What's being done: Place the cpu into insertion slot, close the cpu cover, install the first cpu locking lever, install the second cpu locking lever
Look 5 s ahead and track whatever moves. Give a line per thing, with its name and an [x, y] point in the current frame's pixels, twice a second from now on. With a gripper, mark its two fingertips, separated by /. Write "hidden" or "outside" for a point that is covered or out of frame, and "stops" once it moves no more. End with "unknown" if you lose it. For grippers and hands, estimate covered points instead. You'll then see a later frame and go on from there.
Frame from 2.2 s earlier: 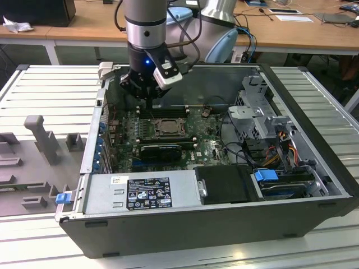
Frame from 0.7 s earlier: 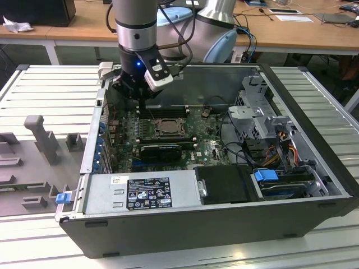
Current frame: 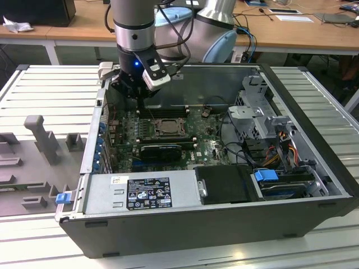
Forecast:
first metal CPU locking lever: [152, 114] [152, 114] [153, 114] [154, 113] [159, 113] [163, 114] stops
gripper: [141, 109]/[141, 109] [141, 106]/[141, 106] [146, 105]/[146, 106] [152, 105]/[152, 105] [160, 105]/[160, 105] [161, 107]/[161, 107] [162, 107]/[162, 107] [163, 107]/[163, 107] [164, 107]/[164, 107] stops

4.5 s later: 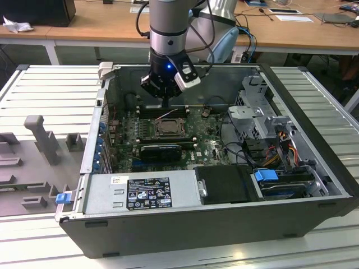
gripper: [166, 107]/[166, 107] [167, 107]/[167, 107] [168, 107]/[168, 107] [170, 107]/[170, 107] [172, 107]/[171, 107] [173, 108]/[173, 108] [174, 108]/[174, 108] [175, 108]/[175, 108] [172, 109]/[172, 109] stops

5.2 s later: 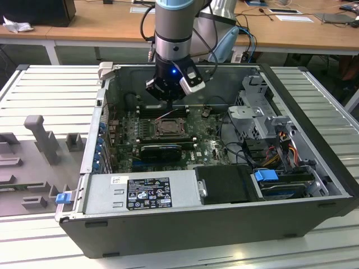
gripper: [169, 110]/[169, 110] [169, 110]/[169, 110] [171, 111]/[171, 111] [173, 113]/[173, 113] [174, 114]/[174, 114] [174, 115]/[174, 115] stops

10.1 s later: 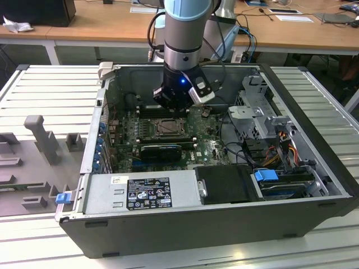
gripper: [176, 117]/[176, 117] [176, 115]/[176, 115] [177, 117]/[176, 118] [177, 122]/[177, 122] [178, 130]/[178, 130] [171, 132]/[171, 132] [164, 133]/[163, 133] [162, 136]/[162, 136] [159, 136]/[159, 136] [157, 137]/[157, 137] [156, 137]/[155, 137]

